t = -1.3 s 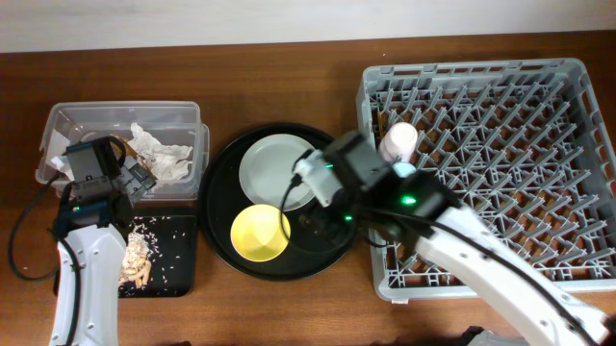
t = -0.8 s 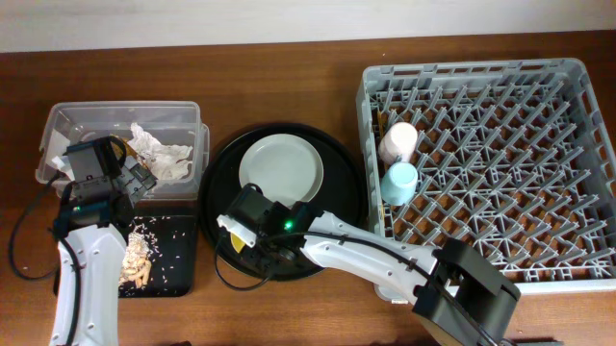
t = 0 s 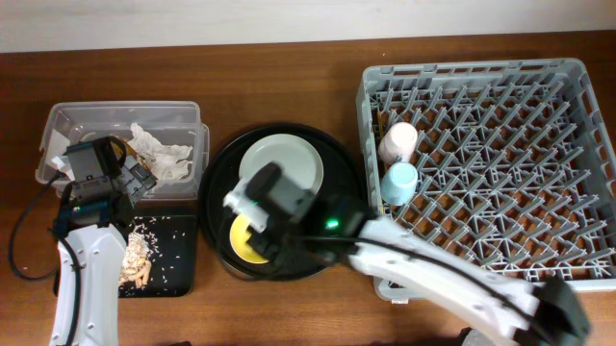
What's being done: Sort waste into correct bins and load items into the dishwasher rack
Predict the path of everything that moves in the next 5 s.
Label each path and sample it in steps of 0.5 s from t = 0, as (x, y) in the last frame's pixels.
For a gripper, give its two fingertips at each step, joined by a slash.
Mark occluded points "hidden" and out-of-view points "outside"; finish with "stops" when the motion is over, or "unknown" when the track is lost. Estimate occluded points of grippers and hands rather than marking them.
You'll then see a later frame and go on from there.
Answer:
yellow bowl: (260, 234) (260, 234) (260, 234) (285, 217) (356, 182) (407, 176) (414, 196) (412, 220) stops
pale grey plate: (281, 172) (281, 172) (281, 172) (281, 171) (282, 170) (282, 170) (282, 170) (282, 170) (282, 170) (280, 171) (344, 142)
robot's right gripper: (249, 232)/(249, 232) (301, 219)/(307, 211) (237, 262)/(243, 248) (245, 256)/(245, 255) (401, 194)/(401, 193) (401, 186)/(401, 186) (406, 207)/(406, 207) (463, 193)/(464, 199) (320, 165)/(351, 152) (304, 165)/(333, 154) (320, 138)/(320, 138)

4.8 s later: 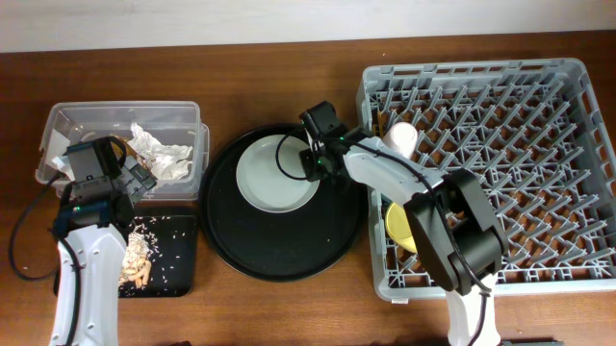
pale grey plate: (278, 173) (475, 81) hidden hidden hidden hidden hidden (447, 126) stops
robot's left gripper: (91, 206)/(133, 174) (91, 207)/(133, 174) (91, 207)/(133, 174) (91, 206)/(133, 174) (91, 206)/(133, 174) (91, 206)/(133, 174) (91, 206)/(133, 174) (91, 206)/(133, 174) (91, 206)/(133, 174) (109, 243)/(156, 212) (134, 230)/(179, 212)
robot's right gripper: (316, 164)/(316, 163) (500, 78)/(500, 77) (449, 117)/(484, 102) (395, 107)/(452, 92) (393, 107)/(449, 93) (393, 107)/(449, 93) (517, 165)/(604, 166) (437, 206)/(484, 208) (429, 212)/(480, 205) stops

